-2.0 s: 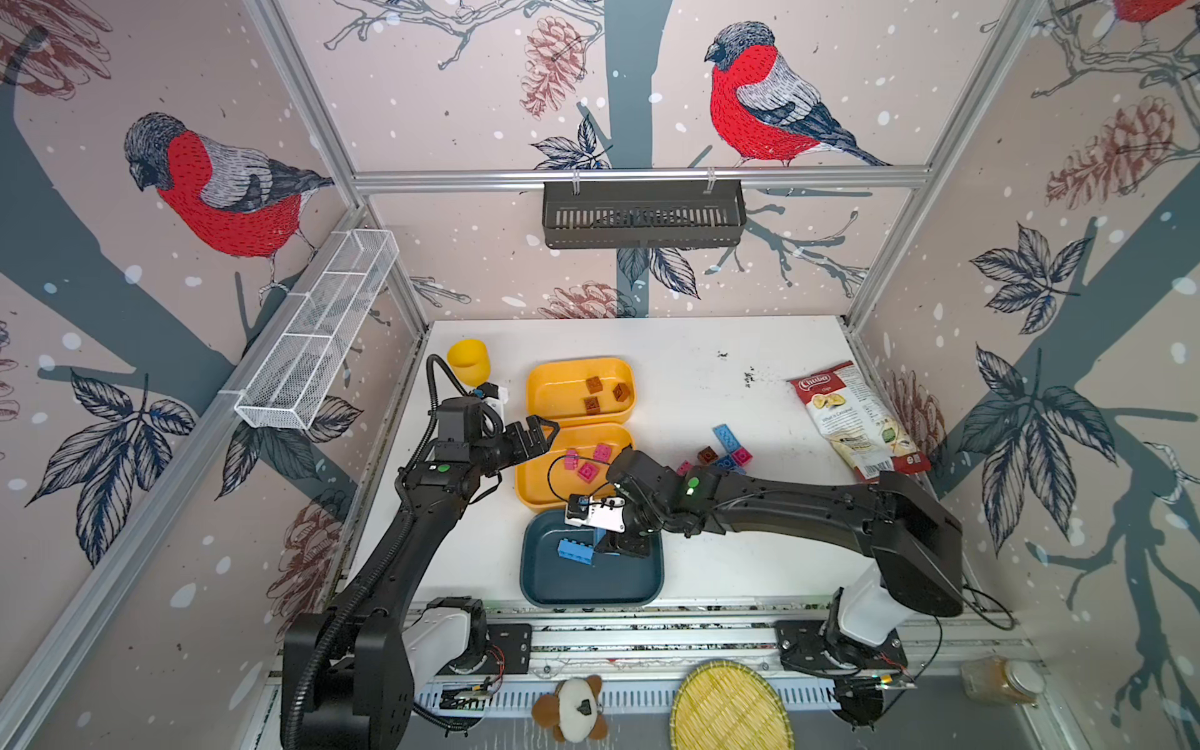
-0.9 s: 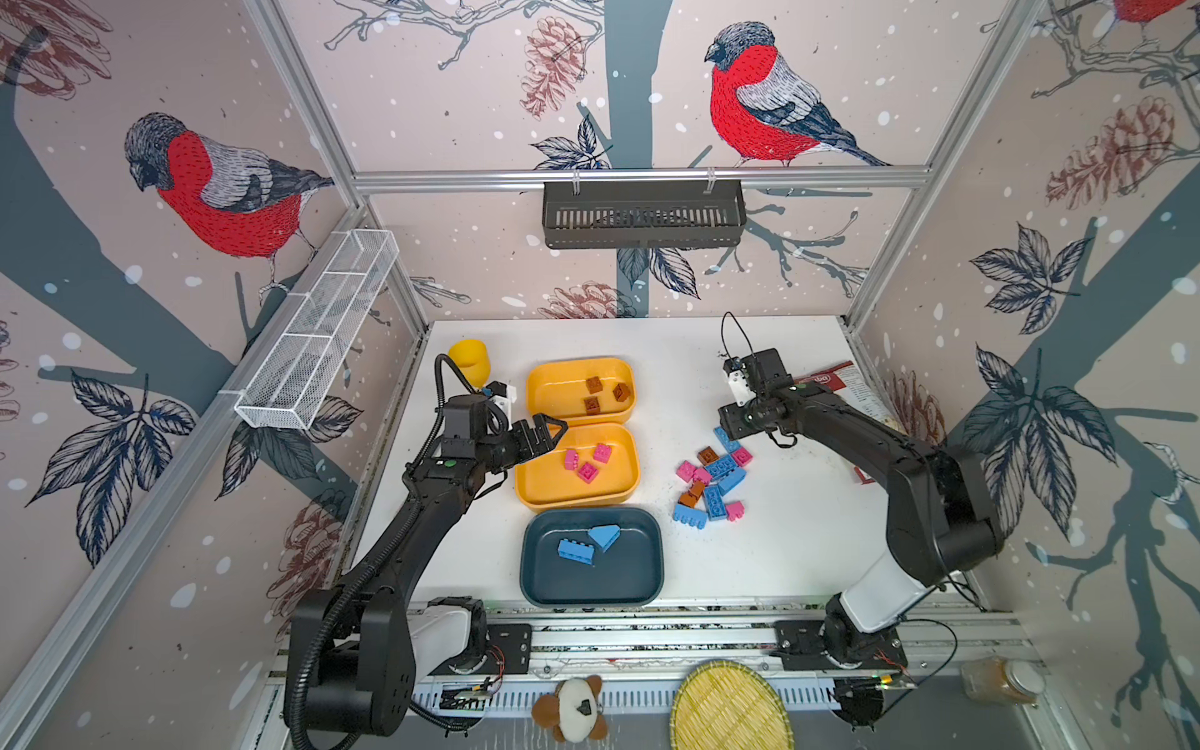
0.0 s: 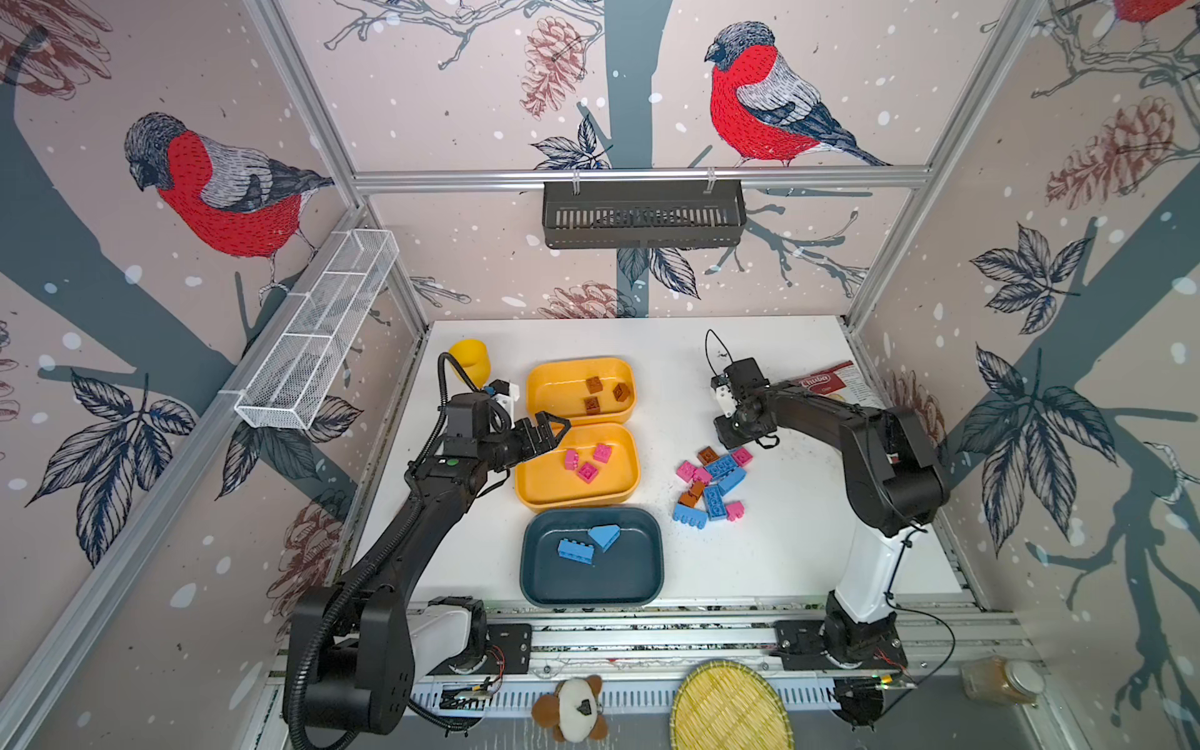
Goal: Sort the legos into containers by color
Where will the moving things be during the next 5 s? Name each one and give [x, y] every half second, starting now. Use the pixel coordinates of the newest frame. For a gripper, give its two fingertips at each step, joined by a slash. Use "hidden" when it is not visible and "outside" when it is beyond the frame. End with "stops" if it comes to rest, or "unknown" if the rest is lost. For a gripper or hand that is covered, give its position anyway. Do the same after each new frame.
blue lego brick: hidden hidden [619, 523] [632, 537] stops
pink lego brick: [686, 471] [686, 471] hidden hidden [686, 471] hidden hidden hidden hidden [621, 478] [621, 478]
robot's right gripper: [720, 440]/[736, 434] [699, 421]/[710, 415] [628, 500]/[634, 487] [625, 544]/[635, 514] [674, 455]/[695, 434] [677, 467]/[696, 448] [677, 475]/[691, 461] [674, 461]/[683, 451] [602, 466]/[610, 453] [606, 454]/[624, 433] [679, 437]/[706, 420]

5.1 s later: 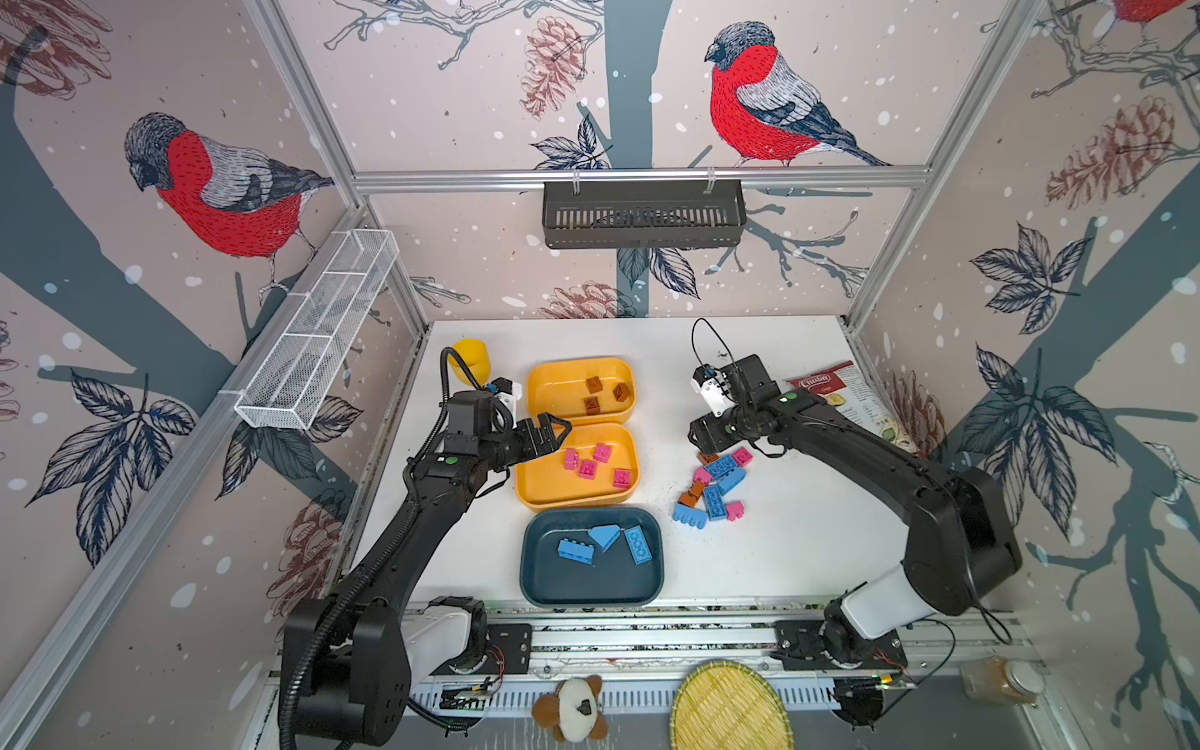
brown lego brick: [707, 456] hidden hidden hidden hidden [576, 401] stops
robot's left gripper: [537, 438]/[570, 426] [537, 436]/[570, 424] [539, 435]/[571, 423] [534, 431]/[565, 419] [530, 428]/[560, 416] [528, 428]/[559, 416] [543, 431]/[573, 420] [601, 433]/[634, 430] [669, 465]/[701, 474] [678, 493]/[704, 503] [678, 498]/[700, 509]
robot's right gripper: [689, 439]/[718, 423] [695, 451]/[717, 440] [701, 455]/[713, 449] [661, 421]/[672, 414] [594, 385]/[605, 380] [574, 379]/[592, 369] [639, 391]/[662, 380] [714, 427]/[745, 420] [743, 452]/[781, 454] [743, 462]/[781, 468] [743, 463]/[781, 468]

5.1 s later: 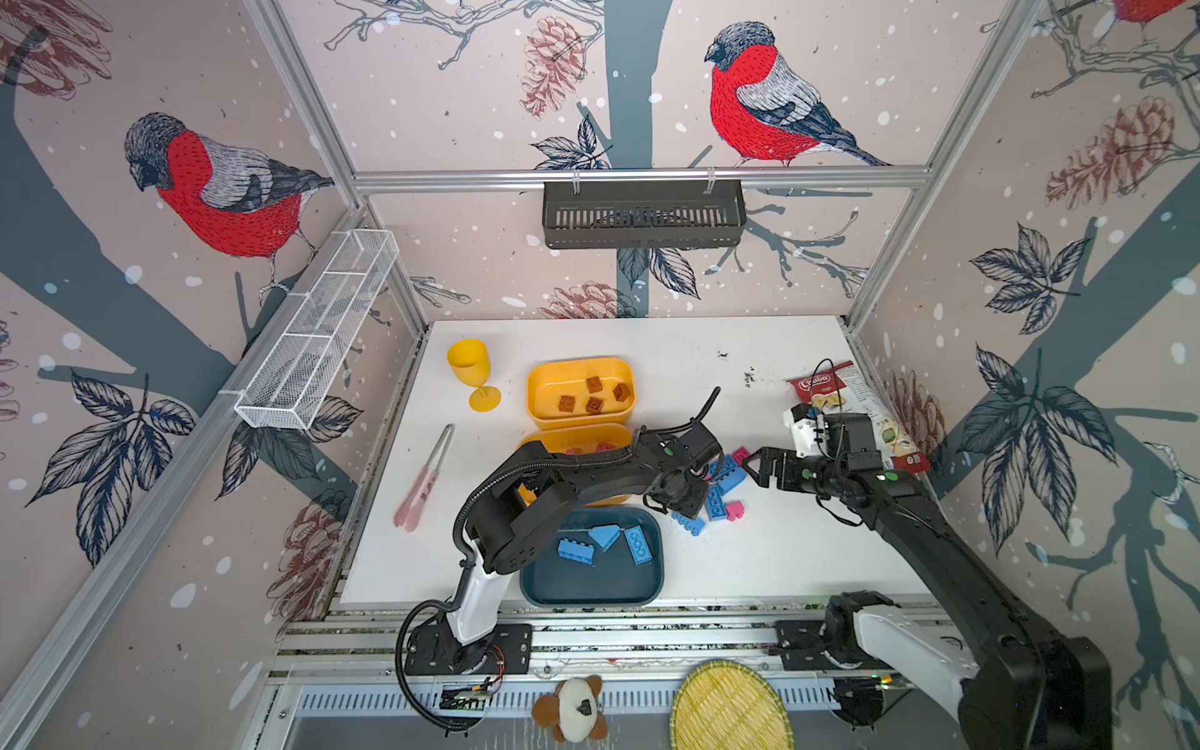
robot's left gripper: [677, 498]/[698, 508] [679, 494]/[693, 501] [679, 486]/[693, 494] [669, 479]/[685, 495] [671, 467]/[700, 480] [659, 478]/[689, 475] [669, 490]/[687, 485] [671, 483]/[682, 481] [656, 415]/[667, 416] [582, 380]/[592, 381] [617, 382]/[645, 387]

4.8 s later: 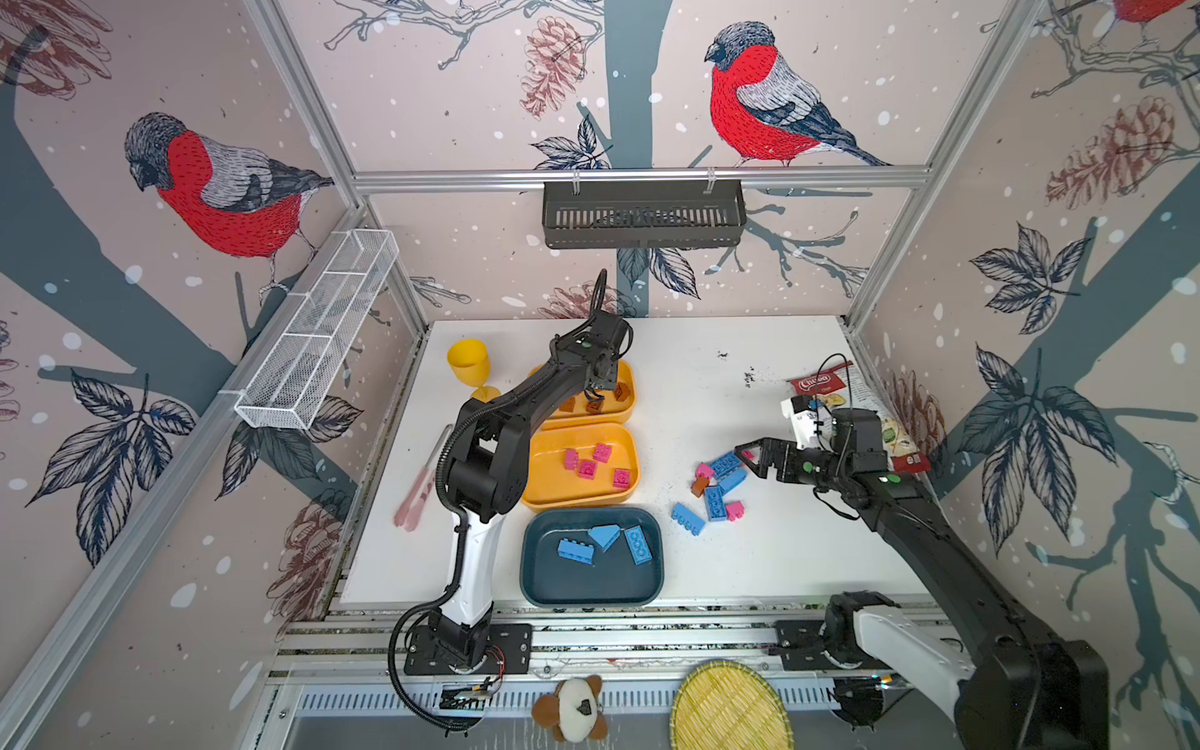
brown lego brick: [699, 487] [699, 487] hidden hidden hidden hidden hidden hidden hidden hidden [602, 397]
robot's left gripper: [578, 373]/[604, 376] [673, 438]/[700, 448] [688, 476]/[706, 485] [688, 476]/[702, 483] [693, 472]/[702, 477] [690, 475]/[703, 482] [678, 454]/[688, 458] [594, 382]/[605, 383] [600, 379]/[624, 384] [645, 439]/[671, 447] [680, 490]/[710, 494]

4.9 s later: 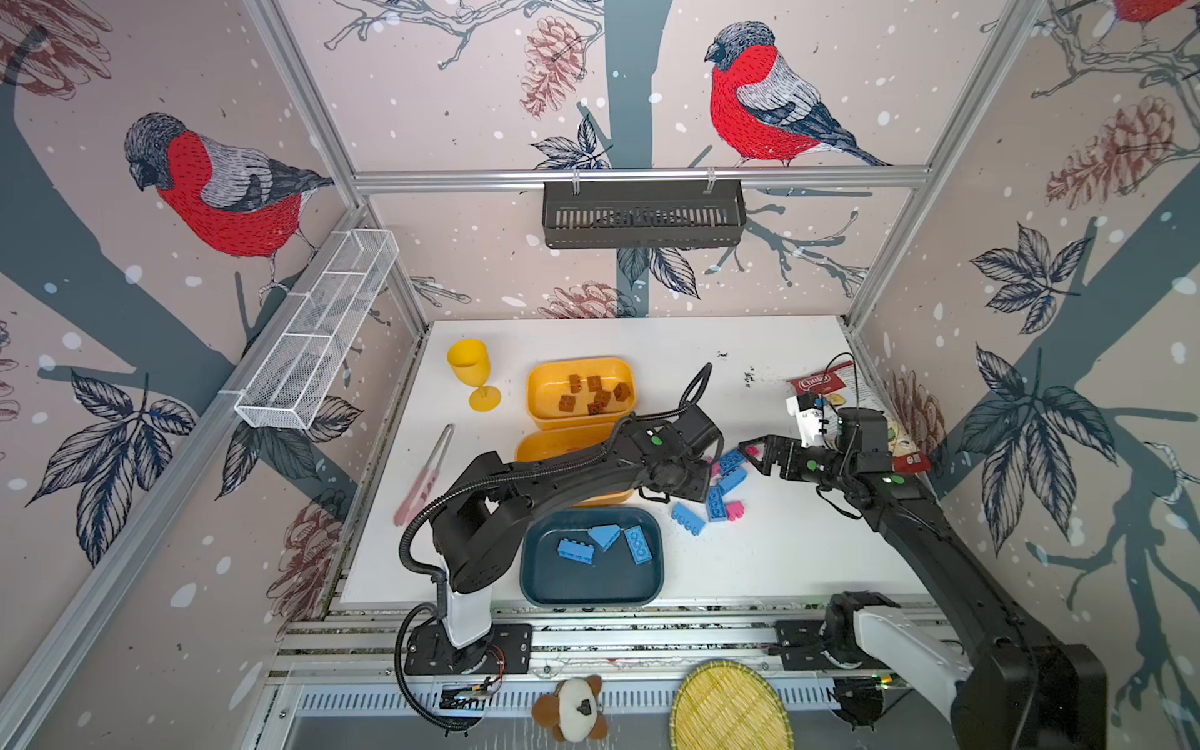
blue lego brick: [688, 519] [688, 519] hidden hidden hidden [598, 570] stops
robot's left gripper: [676, 482]/[705, 488] [674, 511]/[704, 504] [680, 520]/[702, 512] [684, 514]/[696, 510] [654, 497]/[668, 497] [607, 548]/[631, 551] [669, 514]/[700, 518] [699, 505]/[728, 503] [697, 501]/[724, 500] [688, 502]/[711, 504] [693, 498]/[707, 500]

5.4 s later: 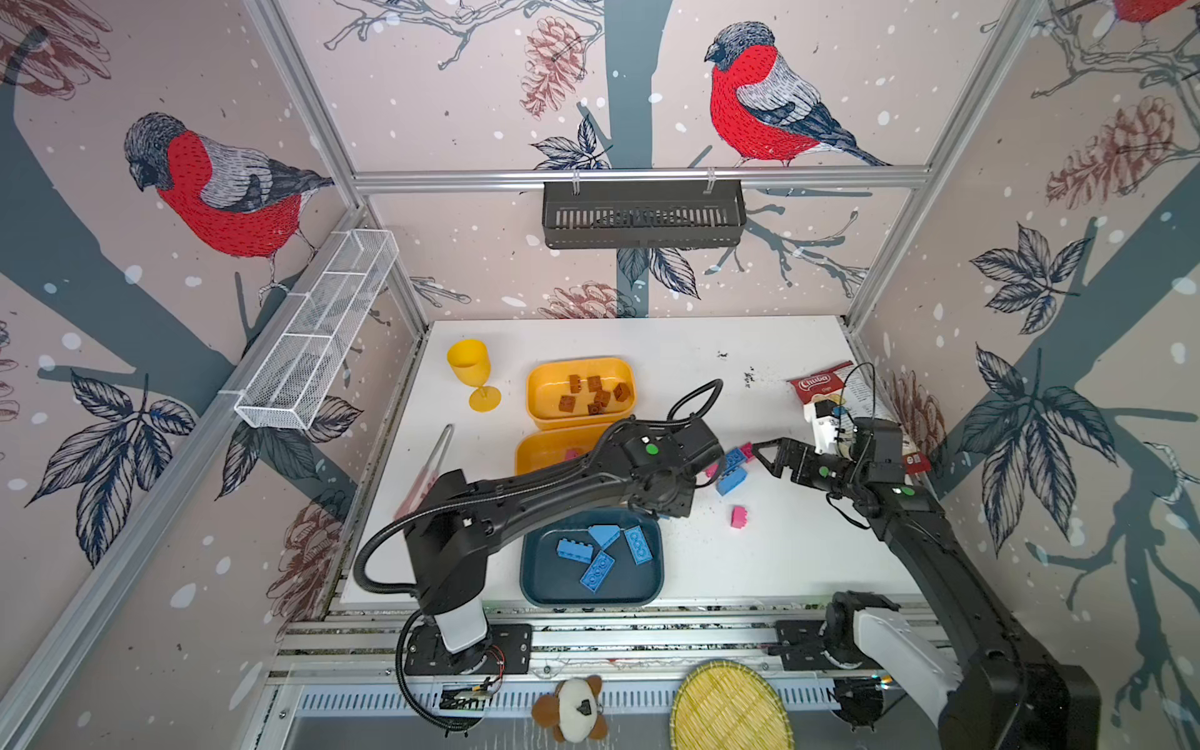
pink lego brick: [711, 467] [711, 467] [711, 467] [711, 467] hidden hidden [675, 454] [630, 456] [605, 471] stops
robot's left gripper: [658, 497]/[675, 501] [619, 539]/[643, 545] [592, 494]/[637, 498] [569, 467]/[603, 461] [566, 461]/[597, 452] [568, 462]/[598, 454] [565, 461]/[596, 453] [552, 455]/[584, 447] stops
robot's right gripper: [753, 448]/[783, 458] [739, 449]/[769, 455] [720, 449]/[752, 452] [702, 458]/[726, 452] [697, 467]/[714, 460] [695, 473]/[708, 467] [691, 465]/[700, 460] [612, 452]/[620, 447] [634, 444]/[658, 433] [713, 476]/[749, 481] [724, 513]/[749, 518]

